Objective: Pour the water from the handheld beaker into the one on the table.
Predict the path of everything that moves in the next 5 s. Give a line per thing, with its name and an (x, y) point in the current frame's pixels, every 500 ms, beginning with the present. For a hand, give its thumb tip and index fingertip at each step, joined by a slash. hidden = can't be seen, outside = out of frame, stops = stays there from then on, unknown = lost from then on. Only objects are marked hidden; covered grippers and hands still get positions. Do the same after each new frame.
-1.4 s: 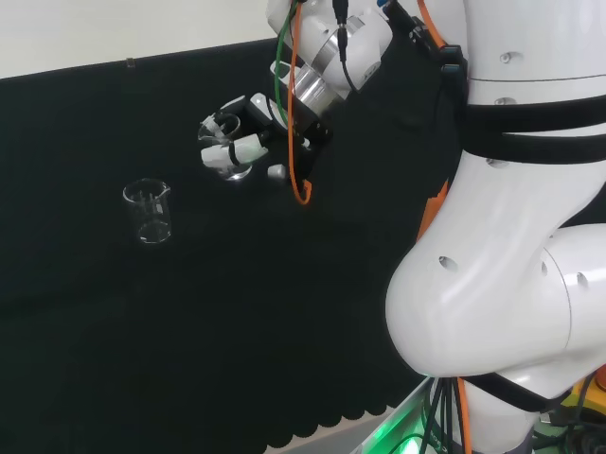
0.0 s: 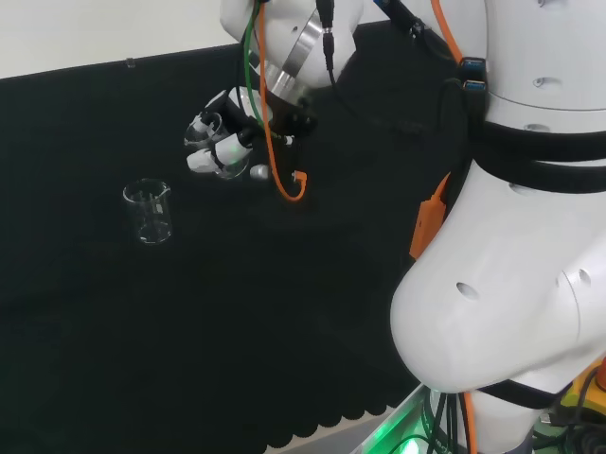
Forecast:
clear glass beaker: (218, 148) (207, 152) (196, 157) (187, 161) (179, 161) (182, 160) (183, 161) (183, 163) (178, 165) stops
five-fingered robot hand: (191, 164)/(192, 131) (181, 172)/(183, 136) (172, 179)/(173, 141) (163, 185)/(164, 144) (156, 186)/(157, 145) (161, 186)/(160, 145) (164, 188)/(162, 146) (165, 191)/(161, 148) (162, 194)/(157, 151) stops

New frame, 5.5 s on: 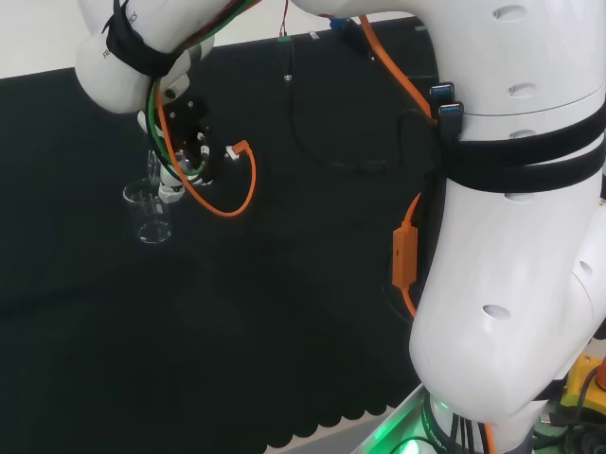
clear glass beaker: (179, 167) (177, 166) (169, 166) (177, 166) (167, 162) (180, 166) (173, 164) (171, 165) stops
five-fingered robot hand: (167, 198)/(159, 154) (165, 197)/(157, 153) (157, 197)/(150, 153) (166, 197)/(158, 153) (155, 194)/(148, 150) (170, 199)/(161, 155) (162, 197)/(154, 154) (160, 198)/(152, 155) (159, 202)/(150, 158) stops

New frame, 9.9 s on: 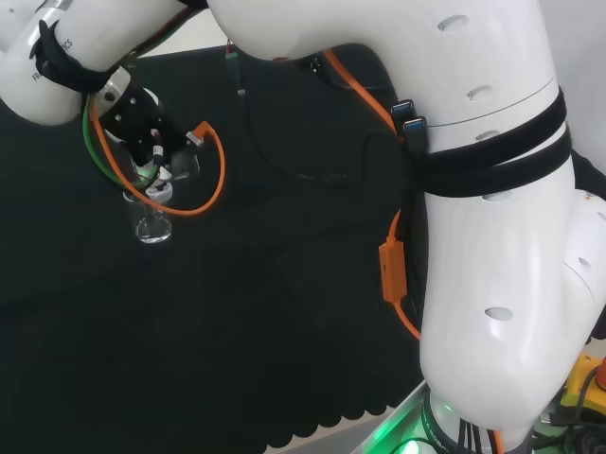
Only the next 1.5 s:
clear glass beaker: (167, 165) (165, 163) (166, 161) (179, 156)
five-fingered robot hand: (159, 200)/(148, 156) (157, 198)/(146, 154) (158, 195)/(147, 152) (169, 190)/(160, 147)

